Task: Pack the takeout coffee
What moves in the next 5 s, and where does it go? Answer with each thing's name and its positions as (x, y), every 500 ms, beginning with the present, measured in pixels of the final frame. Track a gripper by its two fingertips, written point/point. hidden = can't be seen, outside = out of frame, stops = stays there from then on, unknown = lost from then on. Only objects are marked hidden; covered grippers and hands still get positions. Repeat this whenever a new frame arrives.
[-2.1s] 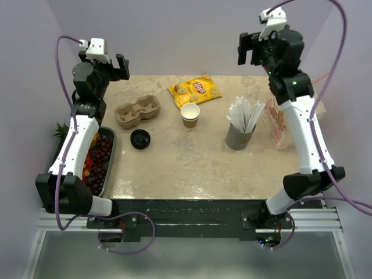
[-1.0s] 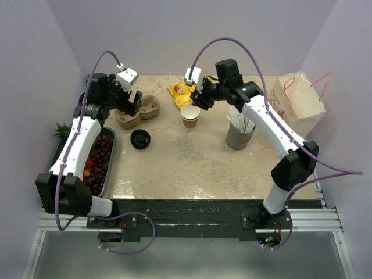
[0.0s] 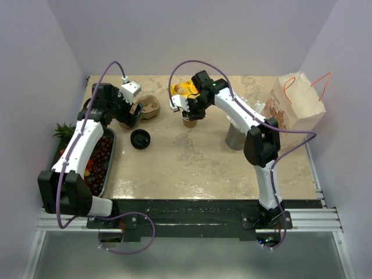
brown paper cup: (190, 113) (190, 113) (190, 113) (189, 112) (188, 106) (189, 110) (198, 148) (200, 151) stops
robot's left gripper: (124, 108)/(140, 118) (124, 108)/(140, 118) (124, 108)/(140, 118) (125, 109)/(141, 119) (127, 109)/(142, 120) (128, 114)/(143, 124) (124, 122)/(139, 129) (123, 130)/(136, 134) (127, 132)/(135, 134) (131, 131)/(133, 132) (132, 130)/(133, 130)
robot's right gripper: (190, 120)/(190, 117) (192, 120)/(191, 117) (192, 120)/(192, 118) (191, 118)/(191, 117) (190, 108)/(190, 108) (193, 114)/(193, 113) (202, 153)/(201, 152) (202, 154)/(201, 150) (200, 148)/(198, 140) (194, 130)/(194, 122) (195, 126)/(196, 118)

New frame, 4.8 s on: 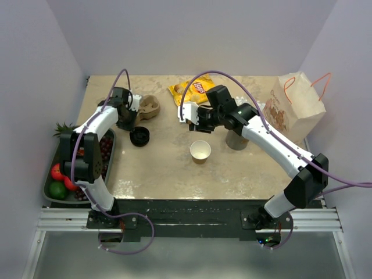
black plastic lid: (139, 135) (142, 130) (158, 118) (169, 116) (174, 115) (174, 114) (190, 119) (202, 127) (203, 132) (201, 133) (198, 137)
robot's left gripper: (132, 131)/(133, 131) (134, 126)/(135, 126) (152, 110)/(152, 111) (166, 107)/(166, 107) (167, 105)/(167, 106) (166, 104)/(167, 105) (158, 101)/(168, 113) (150, 105)/(164, 113) (154, 107)/(168, 113) (156, 107)/(170, 113) (157, 107)/(170, 113)
robot's right gripper: (195, 128)/(195, 119) (195, 110)/(199, 101) (179, 103)/(185, 95) (178, 106)/(183, 100) (180, 107)/(183, 104) (181, 106)/(181, 106) (193, 107)/(193, 106) (203, 130)/(204, 129) (208, 138)/(208, 137) (204, 137)/(204, 136) (202, 141)/(201, 139)

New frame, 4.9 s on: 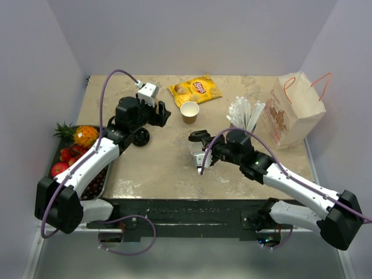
black plastic lid: (198, 136) (198, 141) (200, 144) (200, 140) (200, 139) (201, 141) (201, 144) (202, 139) (202, 128) stops
robot's left gripper: (157, 107)/(170, 112) (157, 107)/(170, 113) (158, 109)/(171, 114) (159, 109)/(172, 115) (159, 110)/(172, 115) (159, 110)/(172, 115) (160, 111)/(172, 117) (160, 111)/(172, 117) (169, 120)/(179, 126) (170, 128)/(179, 133) (155, 124)/(165, 128)
robot's right gripper: (202, 140)/(202, 139) (201, 146)/(201, 144) (203, 149)/(203, 147) (202, 146)/(202, 145) (202, 143)/(202, 142) (203, 146)/(203, 144) (204, 149)/(203, 146) (206, 156)/(205, 153) (206, 151)/(206, 146) (199, 122)/(202, 112) (200, 135)/(198, 126)

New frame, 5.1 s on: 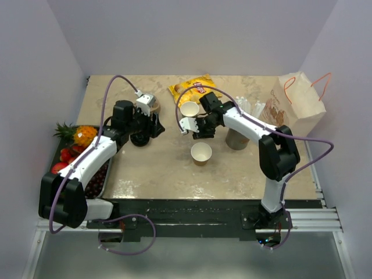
black plastic lid: (202, 128) (202, 128) (202, 128) (203, 127) (203, 119) (197, 128) (194, 134) (194, 136) (195, 138) (196, 140) (200, 147)
robot's left gripper: (155, 125)/(164, 129) (154, 125)/(164, 129) (154, 125)/(164, 129) (155, 126)/(164, 130) (156, 126)/(165, 131) (167, 121)/(172, 137) (181, 132)/(179, 144) (189, 136)/(187, 142) (189, 135)/(189, 139) (189, 137)/(189, 139) (190, 145)/(190, 147)
robot's right gripper: (202, 137)/(199, 130) (206, 138)/(203, 131) (206, 136)/(204, 131) (205, 133)/(205, 131) (200, 120)/(200, 118) (197, 138)/(197, 137) (196, 143)/(196, 142) (197, 144)/(196, 143) (196, 145)/(196, 144) (197, 142)/(196, 136) (204, 129)/(210, 111)

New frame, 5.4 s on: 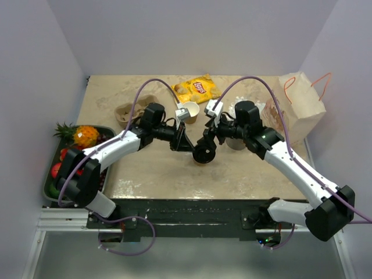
black plastic lid: (204, 153) (201, 151) (201, 153) (201, 150) (199, 145) stops
robot's left gripper: (195, 149)/(195, 150) (192, 147)/(193, 148) (192, 150)/(192, 150) (192, 148)/(193, 148) (189, 142)/(190, 141) (189, 144)/(189, 143) (188, 147)/(189, 146) (189, 145)/(189, 145) (190, 145)/(190, 144) stops
robot's right gripper: (198, 141)/(205, 125) (199, 142)/(208, 128) (200, 149)/(207, 135) (199, 149)/(206, 135) (196, 144)/(203, 130) (195, 142)/(202, 128) (196, 142)/(203, 128) (197, 147)/(204, 133) (200, 146)/(206, 134) (201, 147)/(206, 137) (202, 149)/(206, 139)

